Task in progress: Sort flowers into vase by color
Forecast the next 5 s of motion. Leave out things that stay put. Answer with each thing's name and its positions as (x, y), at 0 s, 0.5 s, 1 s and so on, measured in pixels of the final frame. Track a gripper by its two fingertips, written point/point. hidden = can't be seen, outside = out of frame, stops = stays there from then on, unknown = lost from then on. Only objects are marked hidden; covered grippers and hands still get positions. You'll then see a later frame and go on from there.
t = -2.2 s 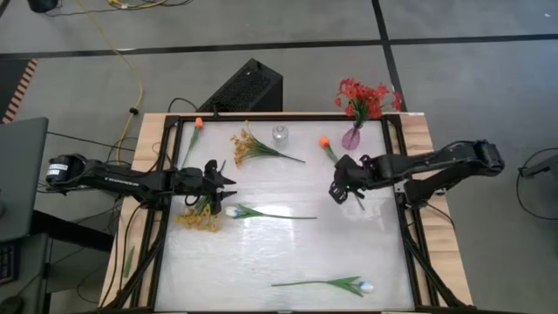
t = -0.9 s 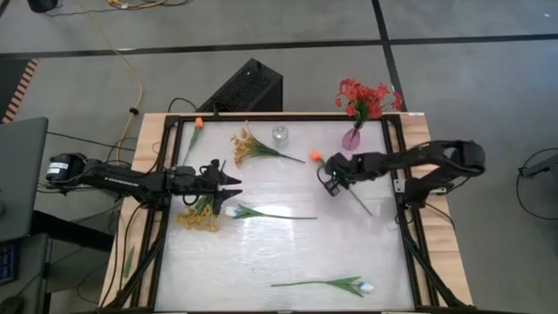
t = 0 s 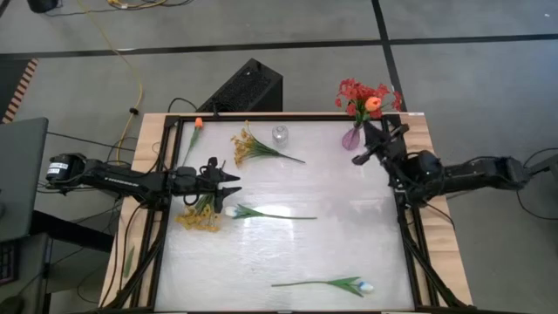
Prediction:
orange tulip: (364, 120) (363, 113) (361, 107) (361, 106) (360, 106) (363, 108) (368, 113) (372, 116) (371, 119) stops
robot's left gripper: (240, 179)/(242, 187) (240, 178)/(242, 186) (240, 177)/(242, 185) (240, 177)/(241, 185) (240, 177)/(241, 185) (240, 178)/(241, 186) (240, 178)/(241, 186) (240, 179)/(241, 187) (239, 177)/(241, 185) (210, 143)/(217, 148) (192, 138)/(200, 141)
robot's right gripper: (364, 120)/(364, 120) (372, 103)/(373, 103) (366, 102)/(366, 102) (366, 102)/(366, 102) (363, 107)/(363, 107) (360, 111)/(362, 111) (362, 116)/(370, 113) (354, 137)/(364, 129) (346, 176)/(350, 167) (323, 195)/(326, 184) (318, 195)/(322, 185)

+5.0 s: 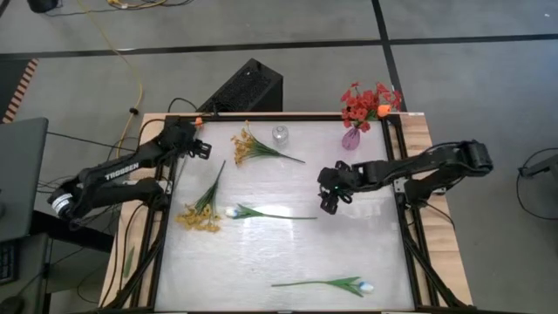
orange tulip: (191, 146) (191, 146) (191, 146) (191, 146) (203, 146) (227, 151) (244, 166) (259, 178) (262, 179) (279, 188) (347, 155)
robot's left gripper: (192, 138)/(200, 141) (192, 140)/(199, 144) (190, 142)/(197, 145) (193, 145)/(196, 147) (206, 145)/(206, 145) (225, 145)/(225, 145) (242, 170)/(242, 170) (256, 183)/(256, 183) (257, 181)/(257, 181) (259, 183)/(258, 188) (257, 176)/(257, 183)
robot's right gripper: (318, 195)/(322, 185) (320, 202)/(324, 192) (316, 200)/(320, 190) (298, 197)/(301, 186) (287, 199)/(290, 187) (274, 182)/(278, 170) (269, 181)/(271, 169) (252, 201)/(252, 187) (252, 195)/(252, 189) (266, 189)/(266, 189) (346, 163)/(346, 163)

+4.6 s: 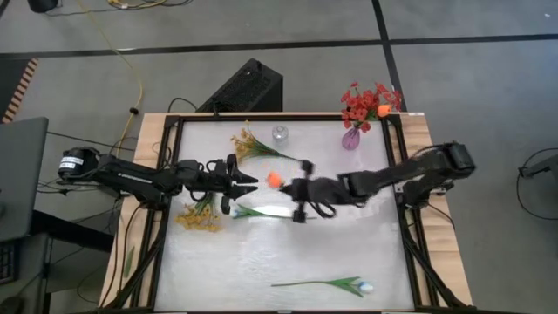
orange tulip: (282, 189) (363, 147) (398, 113) (400, 78) (402, 42) (385, 39) (373, 49) (358, 63) (353, 67) stops
robot's left gripper: (258, 181)/(258, 187) (257, 177)/(257, 183) (257, 177)/(257, 184) (257, 172)/(257, 179) (256, 165)/(257, 171) (255, 167)/(257, 173) (254, 168)/(256, 174) stops
robot's right gripper: (280, 188)/(280, 188) (358, 156)/(358, 156) (382, 129)/(382, 129) (417, 65)/(417, 65) (391, 45)/(391, 45) (374, 59)/(374, 59) (366, 71)/(366, 71) (354, 83)/(354, 83) (351, 87)/(351, 86) stops

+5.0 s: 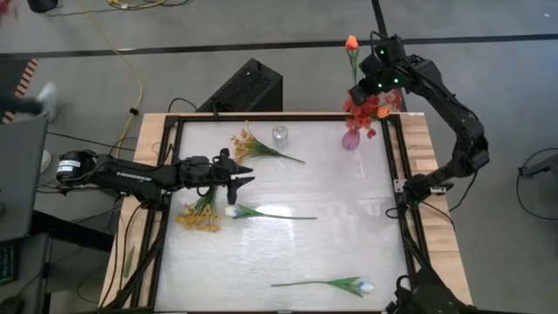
orange tulip: (370, 123) (373, 125) (376, 126) (382, 131) (385, 132) stops
orange tulip: (354, 69) (358, 71) (361, 73) (366, 79) (366, 98) (363, 126) (359, 154) (347, 171) (349, 139) (352, 126) (354, 126)
red flower bunch: (365, 112) (368, 114) (370, 116) (377, 122) (380, 123) (381, 122) (381, 121) (381, 121) (381, 121) (383, 121) (386, 120)
purple glass vase: (351, 139) (354, 141) (356, 143) (362, 147) (364, 149) stops
robot's right gripper: (352, 90)/(353, 90) (352, 93)/(352, 93) (361, 94)/(361, 94) (360, 101)/(360, 101) (370, 97)/(371, 97) (373, 112)/(373, 112) (353, 170)/(353, 170) (342, 159)/(343, 159) (353, 128)/(353, 128) (353, 124)/(354, 124) (357, 124)/(357, 124)

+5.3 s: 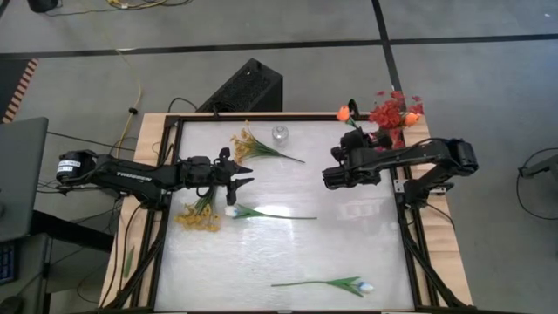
orange tulip: (393, 132) (398, 132) (404, 130) stops
orange tulip: (357, 126) (374, 119) (379, 115) (379, 114) (379, 114) (384, 113) (390, 111) (391, 113) (388, 118) (385, 123) (385, 130)
red flower bunch: (390, 120) (393, 120) (398, 120) (399, 120) (400, 121) (401, 122) stops
purple glass vase: (371, 149) (376, 150) (379, 151) stops
robot's left gripper: (253, 171)/(254, 178) (253, 171)/(254, 178) (252, 172)/(254, 178) (266, 175)/(266, 182) (323, 162)/(324, 175) (360, 156)/(362, 168) (365, 145)/(368, 157) (363, 144)/(366, 156) (362, 146)/(365, 157) (359, 149)/(362, 161) (357, 147)/(360, 158)
robot's right gripper: (360, 127)/(360, 127) (372, 122)/(372, 122) (379, 122)/(379, 122) (379, 123)/(379, 123) (379, 124)/(379, 124) (380, 124)/(380, 124) (392, 122)/(392, 122) (396, 126)/(396, 126) (389, 131)/(390, 131) (387, 137)/(389, 137) (381, 138)/(389, 136)

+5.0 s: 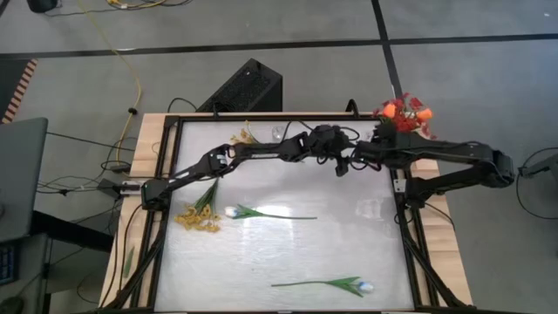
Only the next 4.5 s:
robot's left gripper: (357, 147)/(360, 158) (342, 140)/(342, 153) (310, 136)/(309, 150) (257, 147)/(258, 163) (239, 201)/(239, 216) (222, 178)/(230, 187) (211, 178)/(219, 185) (217, 181)/(220, 191) (219, 172)/(212, 182) (221, 179)/(210, 184)
robot's right gripper: (381, 138)/(389, 136) (378, 140)/(391, 135) (357, 146)/(366, 138) (326, 204)/(329, 188) (304, 248)/(304, 233) (288, 241)/(290, 227) (286, 235)/(288, 221) stops

